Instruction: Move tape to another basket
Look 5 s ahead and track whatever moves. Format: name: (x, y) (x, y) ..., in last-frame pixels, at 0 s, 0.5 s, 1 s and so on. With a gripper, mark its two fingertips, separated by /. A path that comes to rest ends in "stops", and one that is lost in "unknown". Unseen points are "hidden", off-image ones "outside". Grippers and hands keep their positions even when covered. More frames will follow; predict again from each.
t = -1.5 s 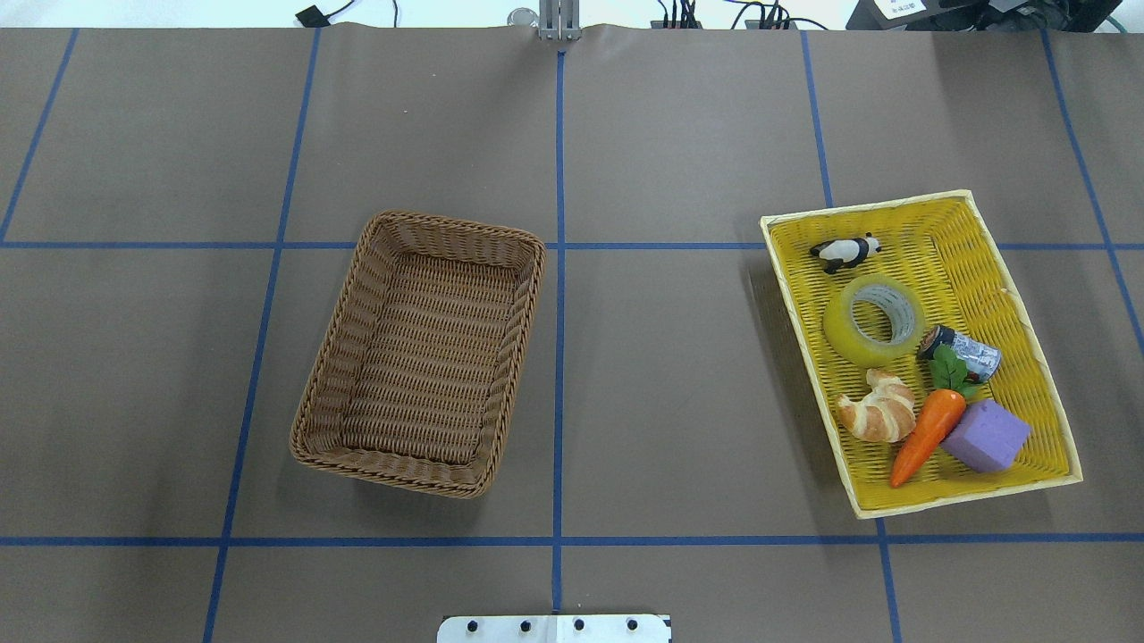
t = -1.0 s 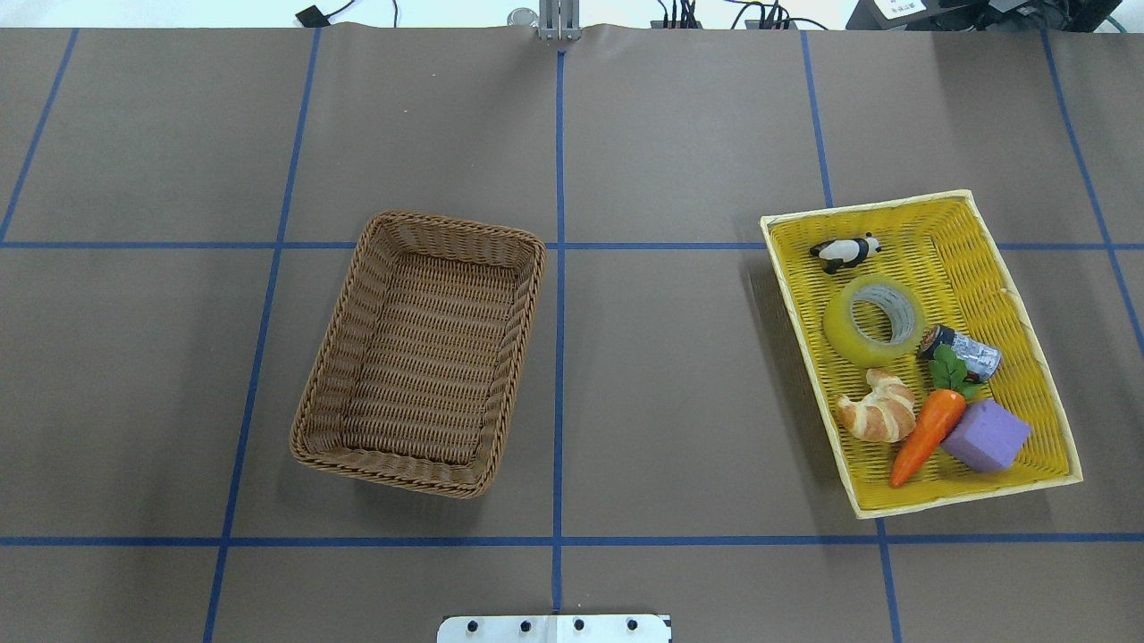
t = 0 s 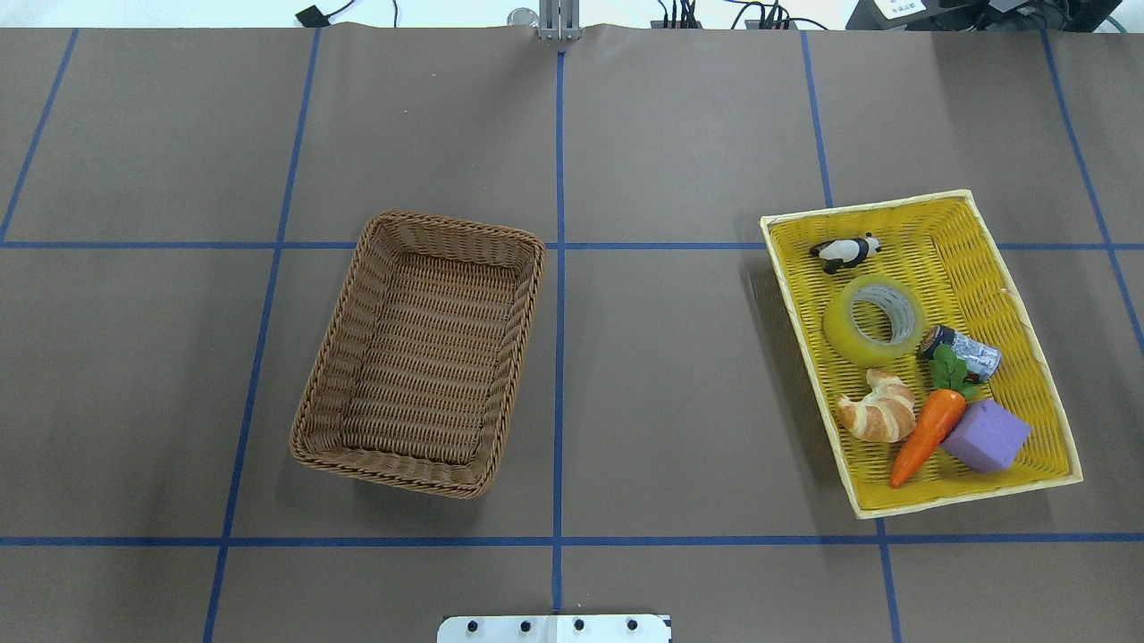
robot's right gripper: outside outside outside outside (1000, 184)/(1048, 158) (921, 234)/(958, 200) (888, 278)/(920, 241) (878, 301)/(910, 264) (875, 314)/(907, 279) (885, 310)/(899, 294) (885, 294)/(893, 286)

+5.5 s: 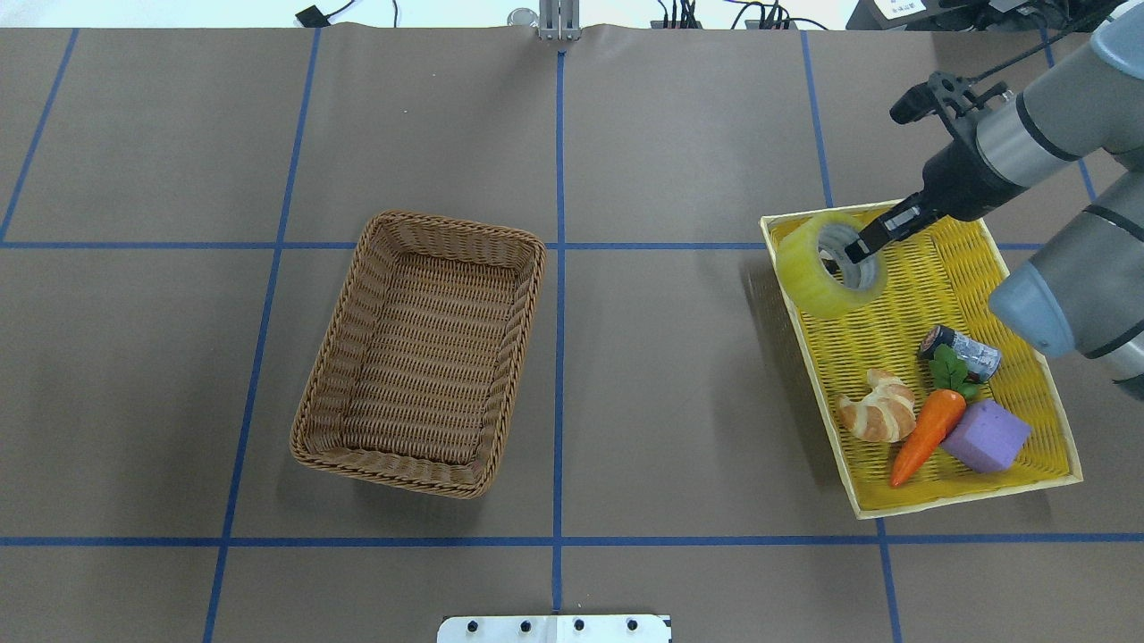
yellow tape roll: (831, 266) (738, 237) (624, 239) (561, 241) (517, 257) (474, 271) (453, 266) (446, 265) (442, 270) stops
robot's left gripper: outside outside (113, 116)/(156, 70) (262, 125)/(284, 49) (305, 144)/(325, 53) (322, 153)/(344, 56) (334, 146)/(324, 44) (358, 176)/(326, 76) (362, 178)/(317, 64) (390, 207)/(342, 90) (413, 247)/(367, 129)
robot's right gripper: (851, 258)/(861, 253) (742, 236)/(754, 235) (648, 251)/(659, 256) (584, 262)/(593, 272) (559, 286)/(568, 296) (502, 293)/(512, 304) (481, 289)/(492, 299) (473, 289)/(484, 299) (469, 294)/(479, 305) stops

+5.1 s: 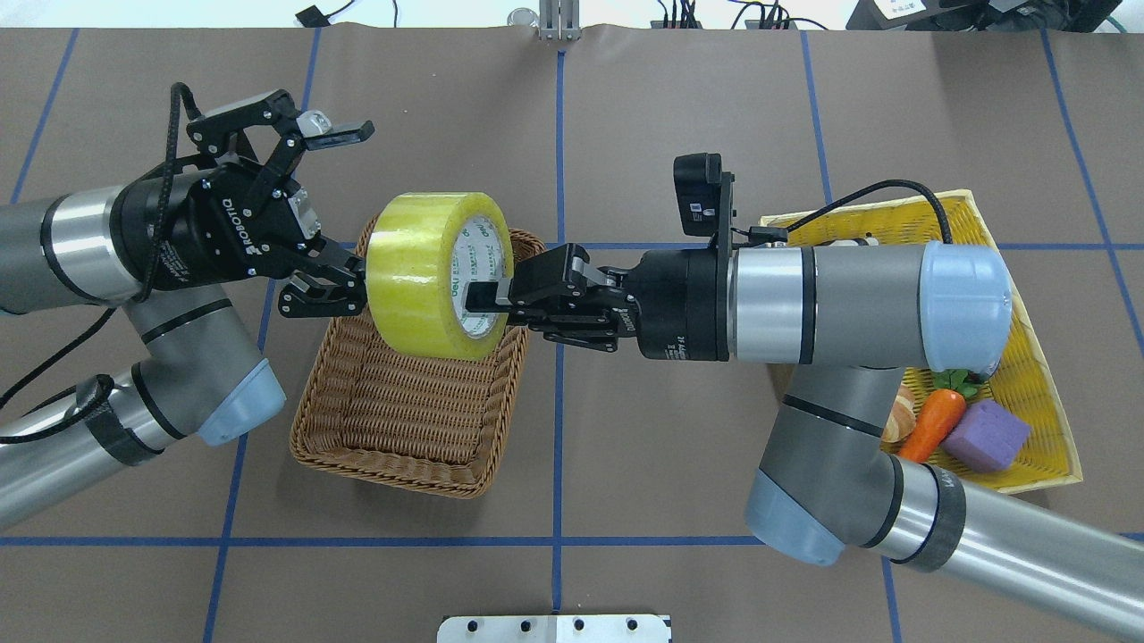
yellow tape roll: (440, 275) (440, 277) (440, 279) (440, 284) (443, 291) (447, 300) (446, 312) (452, 315) (467, 298) (451, 274) (417, 278)
robot's left gripper: (416, 252)/(371, 133) (431, 266)/(387, 146) (448, 274)/(406, 159) (455, 254)/(431, 186) (453, 251)/(433, 194) (450, 249)/(434, 204) (449, 248)/(440, 219) (464, 275)/(459, 250) (484, 263)/(486, 246) (479, 243)/(487, 230) (431, 250)/(444, 243)
robot's right gripper: (469, 298)/(479, 308) (469, 299)/(480, 309) (468, 301)/(479, 311) (468, 306)/(479, 316) (471, 309)/(481, 319) (470, 316)/(486, 332) (473, 304)/(512, 347) (533, 252)/(571, 295) (629, 133)/(679, 162) (725, 69)/(789, 79) (807, 48)/(881, 39)

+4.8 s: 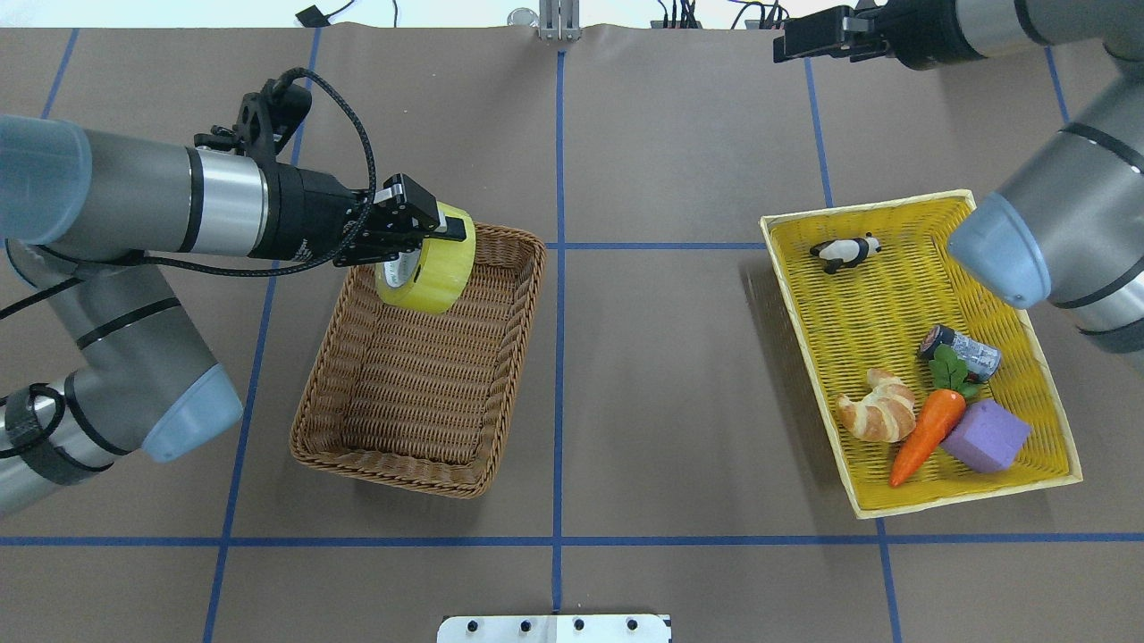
yellow tape roll: (425, 259) (403, 311) (385, 347) (388, 363) (410, 372) (418, 375) stops
robot's left gripper: (451, 239)/(463, 230) (424, 287)/(439, 282) (414, 344)/(431, 342) (426, 360)/(444, 359) (438, 366)/(457, 365) (368, 332)/(441, 337) (175, 224)/(258, 236) outside/(9, 205) outside outside outside
robot's right gripper: (777, 53)/(847, 52) (870, 46)/(948, 22) (1014, 92)/(1095, 44) (1074, 156)/outside (1074, 172)/outside (1070, 168)/outside (1056, 149)/(1135, 113) (1111, 176)/outside outside outside outside

